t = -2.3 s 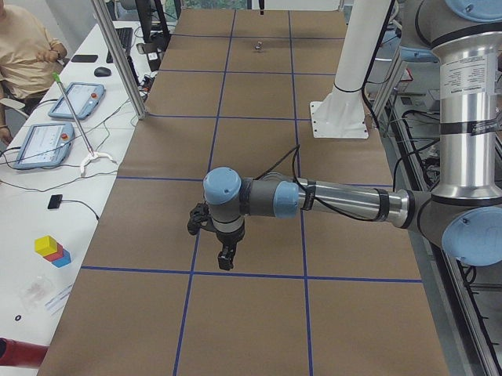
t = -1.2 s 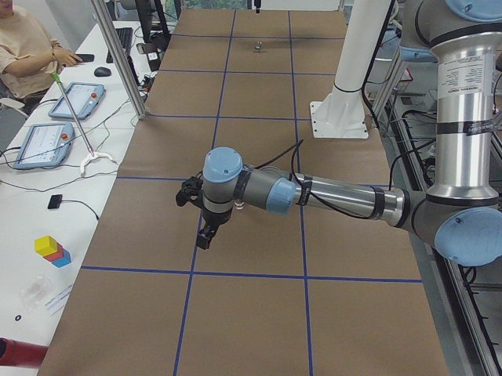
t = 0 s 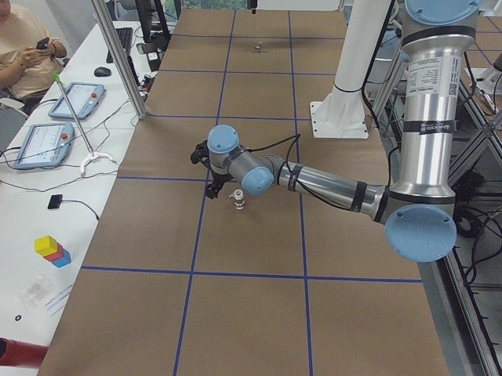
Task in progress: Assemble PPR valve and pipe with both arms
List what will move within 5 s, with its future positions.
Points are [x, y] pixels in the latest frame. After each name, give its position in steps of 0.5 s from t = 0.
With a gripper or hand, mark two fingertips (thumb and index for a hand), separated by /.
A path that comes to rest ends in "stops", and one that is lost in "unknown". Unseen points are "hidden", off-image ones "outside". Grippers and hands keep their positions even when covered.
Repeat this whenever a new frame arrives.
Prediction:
white PPR valve: [238, 199] [238, 199] [238, 199] [238, 199] [238, 199] [237, 199] [235, 182] [235, 163] [242, 129] [244, 112] [246, 109]
hand on the left: [38, 50]/[47, 52] [33, 49]/[43, 51] [31, 47]/[42, 51] [30, 44]/[41, 51] [33, 45]/[43, 51] [41, 51]/[48, 53] [40, 51]/[47, 53] [40, 52]/[47, 53] [39, 51]/[46, 53] stops
robot's left gripper: [215, 196]/[230, 178] [224, 199]/[239, 184] [230, 202]/[245, 187] [231, 202]/[245, 188] [230, 204]/[242, 192] [231, 204]/[239, 197] [232, 195]/[239, 188] [228, 168]/[233, 159] [237, 133]/[240, 125] [244, 111]/[245, 104] [243, 112]/[243, 106]

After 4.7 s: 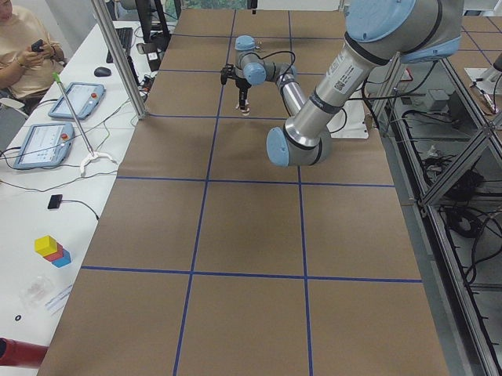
robot's left gripper: [243, 110]/[244, 104] [244, 113]/[245, 107] [246, 114]/[247, 107] [245, 114]/[247, 103] [246, 108]/[251, 96] [236, 123]/[246, 111] [208, 163]/[225, 150] [198, 217]/[216, 198] [201, 225]/[219, 205] stops
robot's right gripper: [255, 17]/[253, 11] [255, 17]/[254, 11] [255, 17]/[254, 11] [255, 17]/[254, 11] [254, 16]/[252, 10] [252, 15]/[251, 10] [252, 26]/[251, 21] [257, 35]/[255, 29] [262, 42]/[258, 36] [260, 49]/[256, 42] [261, 50]/[257, 44]

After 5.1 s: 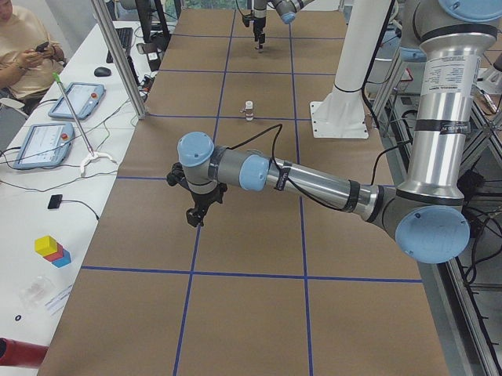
small metal pipe fitting: [258, 46] [259, 48] [252, 49] [245, 49] [239, 52] [240, 65] [243, 82] [246, 90] [249, 94] [248, 99] [248, 99]
black smartphone: [42, 48] [42, 49] [48, 51] [55, 53] [62, 55] [71, 57] [79, 58] stops
hand on the left: [38, 52]/[45, 54] [38, 52]/[45, 55] [43, 55]/[50, 58] [50, 58]/[57, 61] [55, 60]/[62, 63] [48, 47]/[56, 51] [24, 19]/[32, 21] [17, 12]/[24, 13] [15, 12]/[22, 14] [10, 11]/[15, 13] [23, 26]/[30, 29]
hand on the right: [45, 49]/[39, 53] [45, 49]/[40, 53] [50, 49]/[47, 55] [54, 50]/[55, 57] [59, 51]/[62, 58] [61, 53]/[64, 59] [60, 59]/[58, 66] [62, 59]/[58, 67] stops
robot's left gripper: [201, 224]/[219, 204] [201, 224]/[218, 203] [201, 224]/[219, 203] [201, 227]/[216, 205] [200, 233]/[212, 209] stops
robot's right gripper: [261, 50]/[257, 44] [261, 50]/[259, 47] [259, 49]/[257, 47] [247, 50]/[246, 48] [239, 52]/[240, 50] [241, 65]/[242, 63] [242, 84]/[245, 81] [247, 93]/[249, 90] [248, 95]/[251, 93] [247, 99]/[249, 96] [247, 100]/[249, 97]

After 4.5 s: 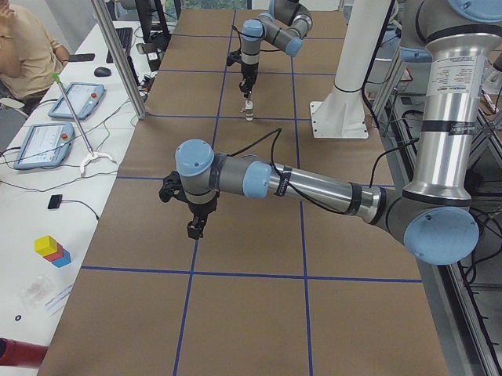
hand on the left: [9, 11]/[15, 13] [24, 26]/[30, 29] [39, 42]/[45, 46] [50, 54]/[57, 58] [51, 56]/[58, 60] [53, 58]/[60, 62] [53, 58]/[60, 63] [53, 58]/[60, 63] [55, 60]/[61, 64] [57, 61]/[62, 65] [59, 64]/[65, 67]
robot's left gripper: [200, 236]/[212, 211] [200, 236]/[212, 211] [200, 236]/[212, 211] [200, 236]/[212, 211] [200, 236]/[212, 211] [200, 236]/[212, 212] [200, 237]/[212, 212] [200, 237]/[212, 212] [200, 237]/[212, 213] [206, 245]/[217, 219] [211, 251]/[220, 225]
robot's right gripper: [247, 99]/[249, 96] [247, 100]/[249, 97] [248, 101]/[250, 98] [248, 101]/[251, 98] [249, 104]/[251, 101] [249, 104]/[252, 101] [249, 104]/[251, 101] [245, 105]/[252, 96] [244, 104]/[252, 94] [233, 85]/[240, 77] [225, 51]/[229, 43]

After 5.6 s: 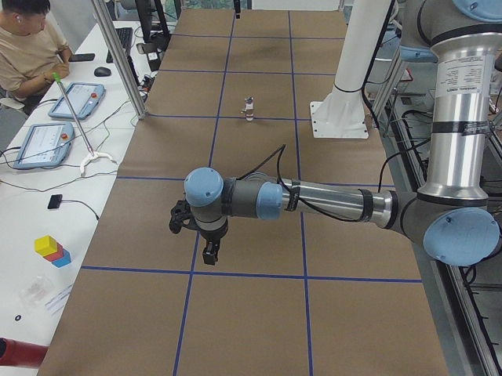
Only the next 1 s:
robot's left gripper: [214, 260]/[221, 232] [215, 270]/[222, 243] [218, 272]/[225, 245]
robot's right gripper: [240, 20]/[238, 13] [257, 9]/[256, 2] [260, 8]/[260, 1]

